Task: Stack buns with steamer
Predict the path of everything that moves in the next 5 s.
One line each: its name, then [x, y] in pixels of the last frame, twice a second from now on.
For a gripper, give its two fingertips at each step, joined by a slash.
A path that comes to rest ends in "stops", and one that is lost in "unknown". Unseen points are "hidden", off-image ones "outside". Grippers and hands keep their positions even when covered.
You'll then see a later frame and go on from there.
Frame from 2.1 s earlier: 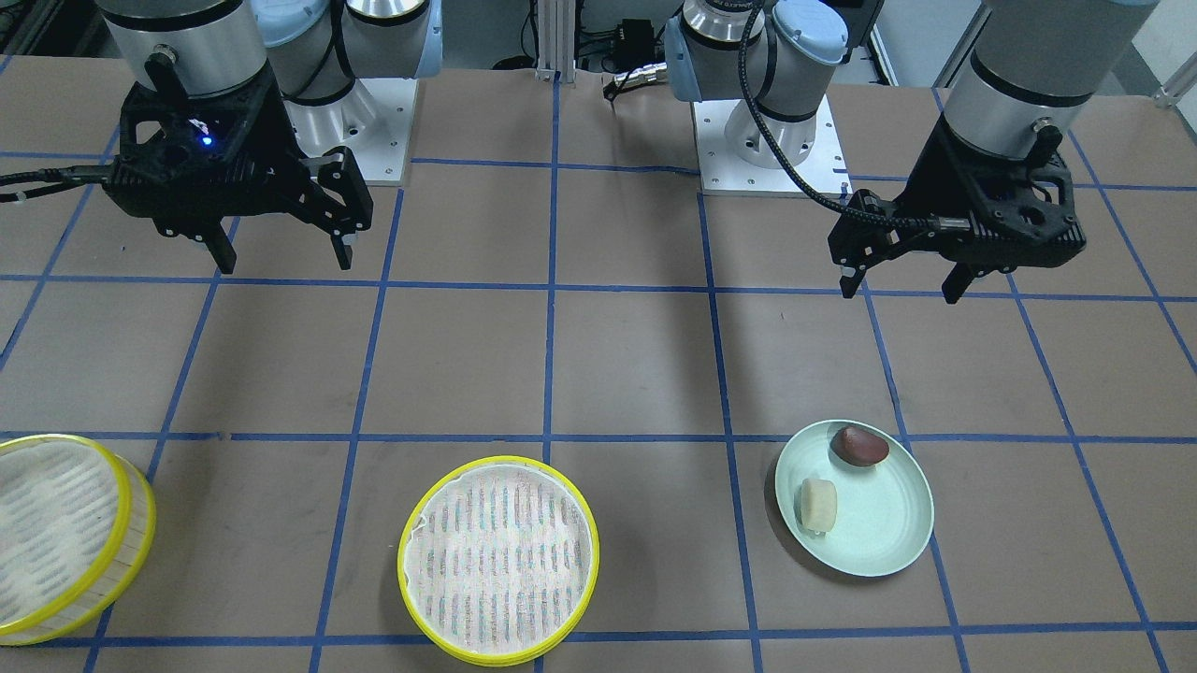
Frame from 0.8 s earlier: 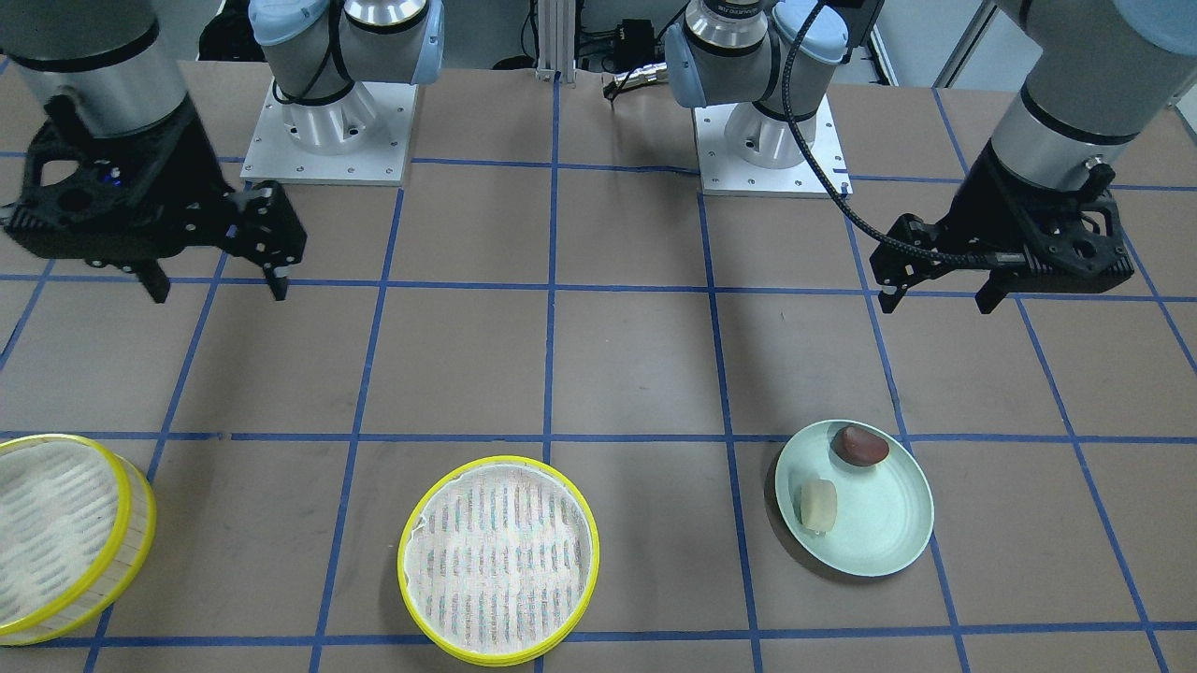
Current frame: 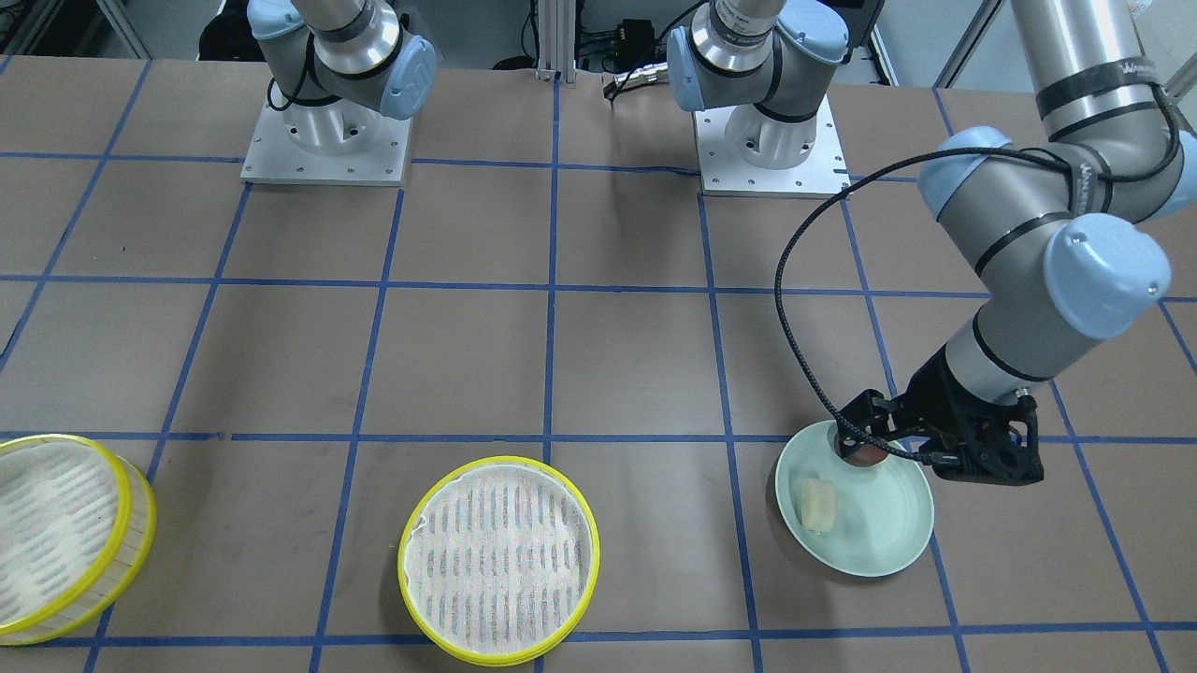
white bun: [817, 505] [817, 505] [827, 513] [843, 526] [817, 545] [694, 553] [610, 552] [585, 546] [559, 539] [543, 549] [531, 557]
yellow-rimmed steamer tray: [47, 538] [47, 538] [47, 538] [47, 538] [44, 532] [36, 517] [51, 508] [91, 506] [132, 505] [148, 508] [192, 513]
robot's left gripper: [915, 462]/[842, 455] [871, 500]/[808, 492] [850, 515]/[798, 507] [840, 530]/[828, 528] [846, 553]/[838, 555] [697, 561]/[691, 562] [580, 562]/[574, 562] [532, 554]/[525, 554] [562, 547]/[497, 548] [557, 540]/[486, 542] [604, 541]/[530, 542]
robot's right gripper: outside outside outside outside outside outside outside outside [19, 518]/[10, 520] [45, 521]/[35, 523] [67, 519]/[58, 520]

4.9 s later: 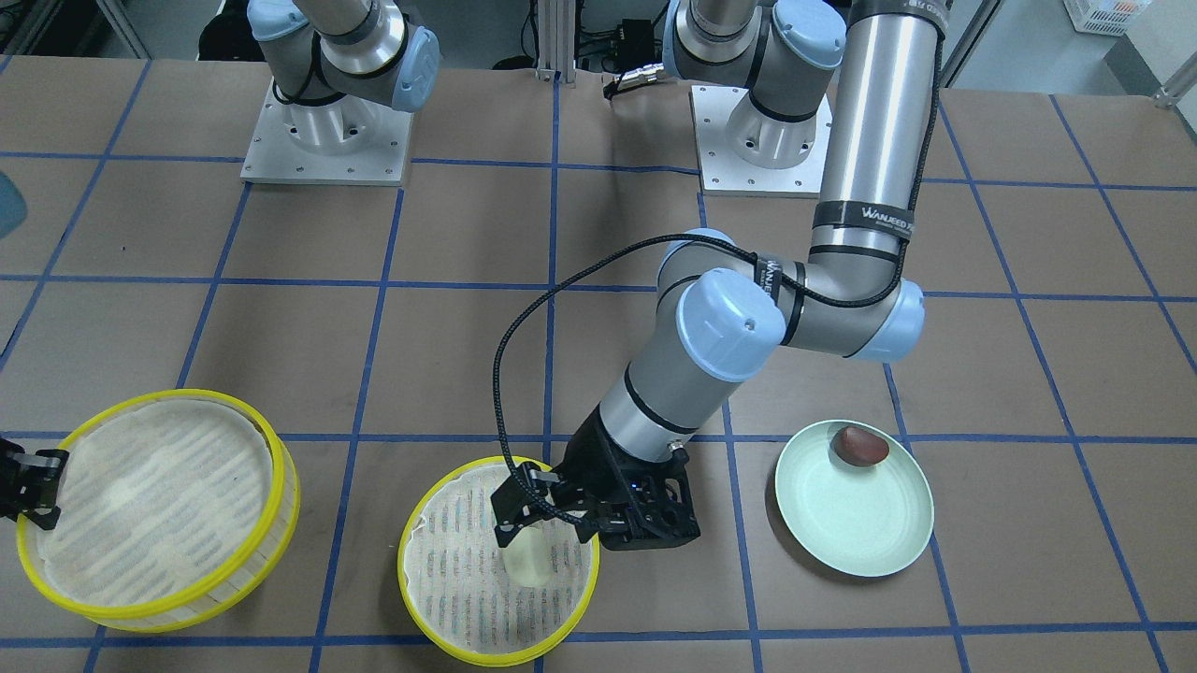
brown bun: [860, 445] [860, 445] [860, 445] [860, 445] [860, 445] [860, 445] hidden hidden hidden [911, 512] [856, 520]
yellow-rimmed steamer tray: [159, 510] [284, 522] [410, 533] [477, 538] [483, 537] [488, 538] [489, 543] stops
robot's left gripper: [572, 540]/[498, 541] [768, 531]/[692, 533] [913, 484]/[842, 485] [898, 472]/[833, 458] [889, 485]/[829, 460] [879, 488]/[831, 466] [868, 482]/[857, 477] [887, 512]/[878, 509] [907, 538]/[901, 537] [918, 540]/[912, 540] [900, 537]/[894, 538]
robot's right gripper: [54, 520]/[45, 521] [137, 519]/[128, 519] [314, 512]/[305, 511] [388, 528]/[380, 526] [392, 525]/[384, 524] [399, 521]/[391, 520] [400, 528]/[392, 527] [403, 532]/[396, 530] [405, 531]/[398, 530] [411, 532]/[387, 528] [417, 512]/[338, 505]

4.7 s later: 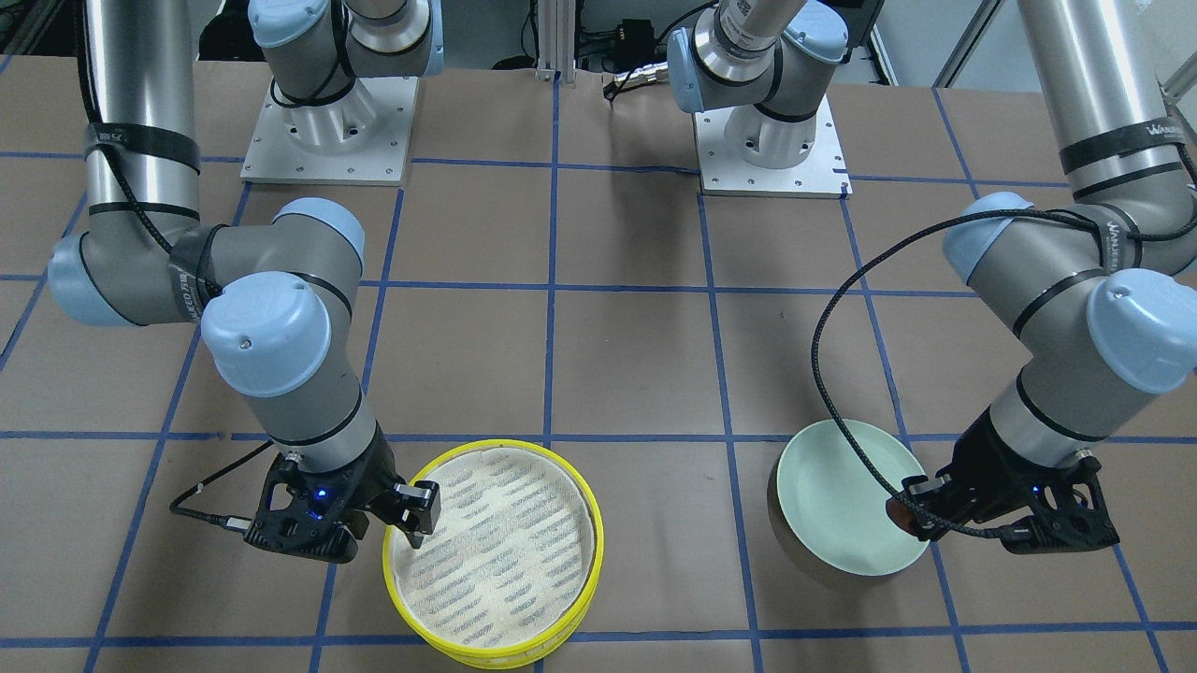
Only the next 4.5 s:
brown bun: [911, 512] [809, 527] [688, 535] [612, 539] [542, 541] [520, 535] stops
robot's left gripper: [922, 538]/[915, 539] [850, 539]/[844, 540] [709, 555]/[704, 558] [604, 555]/[598, 558] [553, 564]/[549, 566] [557, 551]/[517, 570] [663, 541]/[594, 556] [819, 499]/[741, 499] [922, 402]/[839, 409] [930, 313]/[845, 317]
robot's right gripper: [418, 534]/[370, 527] [406, 440]/[316, 434] [366, 243]/[270, 235] [352, 222]/[252, 214] [349, 225]/[247, 221] [342, 228]/[237, 234] [347, 225]/[243, 233] [350, 222]/[247, 230] [349, 214]/[246, 221] [352, 205]/[249, 211]

